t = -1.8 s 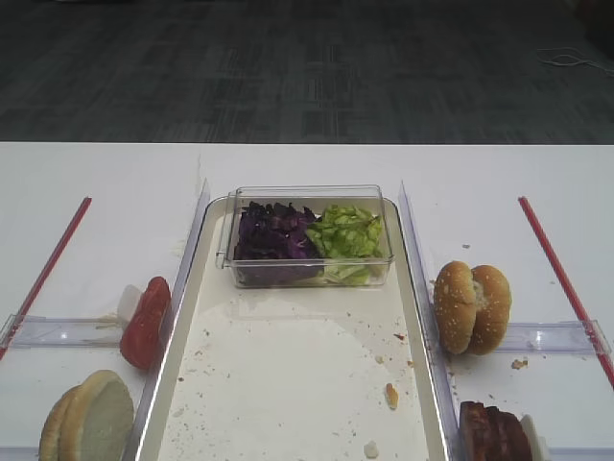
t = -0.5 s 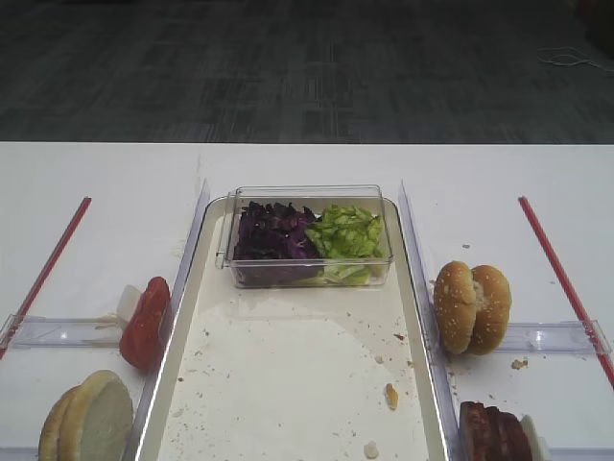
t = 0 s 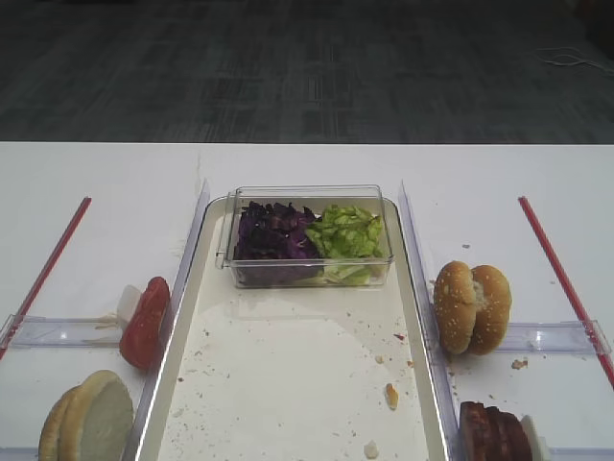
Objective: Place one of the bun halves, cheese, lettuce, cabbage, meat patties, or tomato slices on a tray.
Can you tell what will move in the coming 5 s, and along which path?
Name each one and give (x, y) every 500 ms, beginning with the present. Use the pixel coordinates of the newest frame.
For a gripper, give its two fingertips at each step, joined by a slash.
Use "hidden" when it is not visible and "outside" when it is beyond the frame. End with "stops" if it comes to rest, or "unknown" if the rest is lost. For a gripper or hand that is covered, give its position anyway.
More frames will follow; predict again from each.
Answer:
robot's left gripper: outside outside outside/(46, 386) (53, 402)/(106, 407) (68, 421)/(121, 424) (78, 416)/(132, 417) (78, 416)/(132, 417) (80, 400)/(134, 402) (69, 400)/(123, 403) (78, 407)/(132, 408) (83, 416)/(138, 418)

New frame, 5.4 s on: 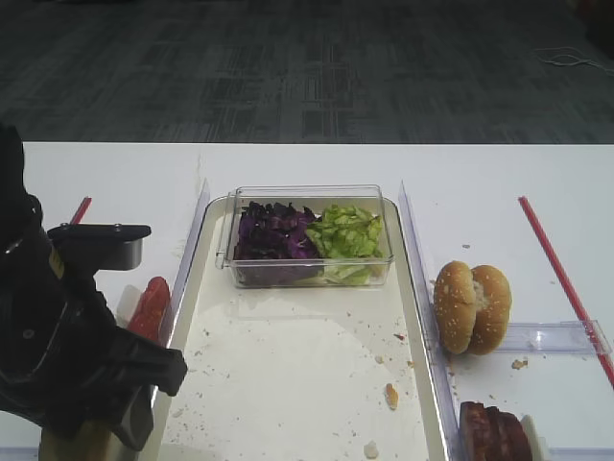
plain bun half: (105, 424) (105, 424) (107, 422) (117, 401) (183, 346) (307, 289) (318, 292) (305, 330) (303, 363) (301, 379) (301, 379)
robot's left gripper: (86, 434)/(140, 440) (95, 435)/(123, 439) (99, 433)/(112, 435) (111, 401)/(122, 402) (130, 346)/(142, 347) (311, 277)/(319, 275) (293, 277)/(299, 275) (297, 335)/(302, 333) (291, 346)/(303, 341) (252, 365)/(296, 348) (254, 320)/(300, 303)

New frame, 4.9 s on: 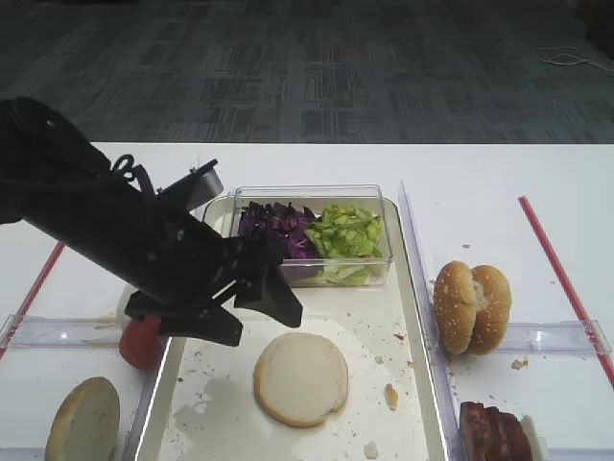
robot's left gripper: (252, 336)/(298, 320) (238, 265)/(288, 248) (82, 290)/(140, 292) outside/(36, 278) outside outside outside outside stops

